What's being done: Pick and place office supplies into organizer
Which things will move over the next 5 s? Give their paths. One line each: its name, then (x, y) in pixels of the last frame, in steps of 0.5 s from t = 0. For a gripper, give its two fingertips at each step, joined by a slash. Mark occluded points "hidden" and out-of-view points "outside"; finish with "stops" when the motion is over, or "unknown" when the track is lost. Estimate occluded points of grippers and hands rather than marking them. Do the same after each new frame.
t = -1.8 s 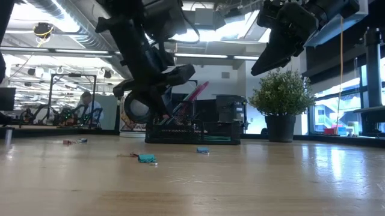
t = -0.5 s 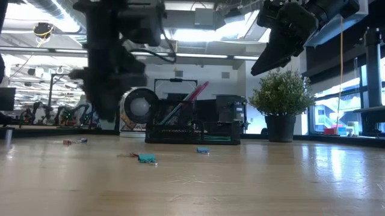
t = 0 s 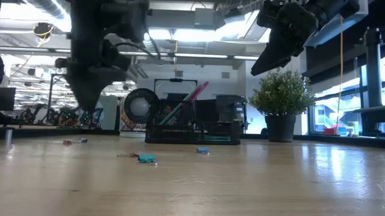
small blue binder clip: (82, 141) (82, 141) (82, 141) (82, 141) (82, 141) (82, 141) (83, 141) (98, 135) hidden hidden hidden
robot's left gripper: (86, 108)/(92, 111) (78, 122)/(85, 125) (73, 124)/(82, 126) (76, 123)/(87, 126) (79, 136)/(90, 137) (80, 140)/(90, 142) (84, 140)/(89, 141) (90, 139)/(93, 140) (151, 114)/(154, 113) (168, 105)/(171, 104) (164, 123)/(167, 123)

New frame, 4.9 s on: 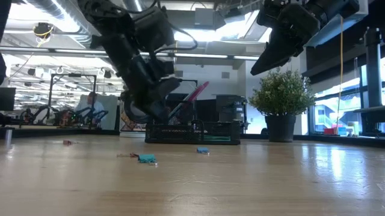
robot's left gripper: (165, 121)/(167, 121) (163, 124)/(168, 124) (155, 118)/(162, 117) (124, 92)/(129, 84) (75, 104)/(84, 103) (62, 122)/(71, 124) (66, 127)/(75, 130) (59, 137)/(68, 139) (64, 141)/(73, 143) (62, 142)/(71, 143) (67, 142)/(68, 143)

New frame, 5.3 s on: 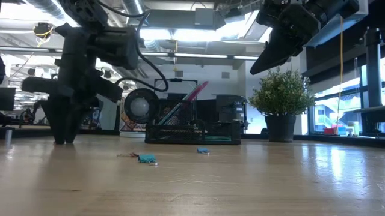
pink binder clip: hidden hidden (56, 142) (56, 142) (54, 142) (46, 143) (45, 143) (46, 143) (46, 143) (74, 137) (120, 128)
robot's left gripper: (68, 142)/(61, 143) (70, 143)/(56, 143) (66, 142)/(61, 143) (65, 140)/(69, 143) (48, 144)/(53, 146) (36, 144)/(41, 146) (48, 145)/(49, 147) (51, 145)/(49, 147) (51, 146)/(50, 146) (65, 137)/(65, 137) (150, 109)/(152, 109)

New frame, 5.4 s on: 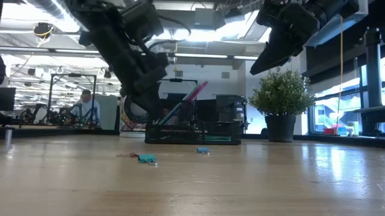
robot's left gripper: (162, 115)/(164, 115) (159, 124)/(162, 125) (171, 103)/(172, 99) (156, 59)/(150, 48) (143, 114)/(137, 112) (141, 144)/(137, 145) (139, 147)/(135, 147) (137, 156)/(134, 158) (136, 156)/(134, 157) (144, 140)/(143, 140) (165, 112)/(166, 112)

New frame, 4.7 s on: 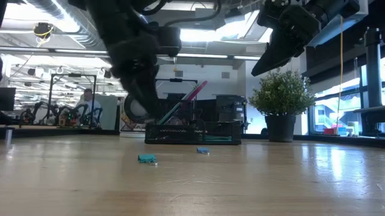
robot's left gripper: (158, 118)/(159, 118) (165, 112)/(167, 113) (164, 117)/(167, 117) (163, 117)/(168, 117) (186, 102)/(180, 102) (157, 116)/(140, 116) (159, 132)/(141, 133) (162, 134)/(142, 136) (162, 145)/(142, 146) (158, 149)/(137, 150) (150, 168)/(130, 170)

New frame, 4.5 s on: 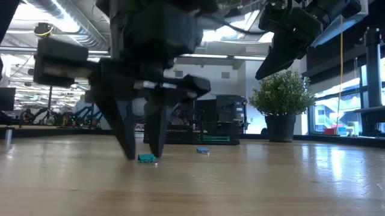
teal binder clip: (147, 159) (149, 159) (151, 158) (182, 120) (184, 112) hidden hidden hidden hidden hidden hidden
robot's left gripper: (158, 149)/(137, 150) (150, 168)/(130, 170) (147, 169)/(137, 170) (183, 117)/(180, 117) (183, 106)/(184, 108) (172, 115)/(173, 116) (170, 120)/(170, 122) (170, 120)/(170, 123) (178, 113)/(174, 117) (206, 87)/(198, 88) (215, 106)/(201, 109)

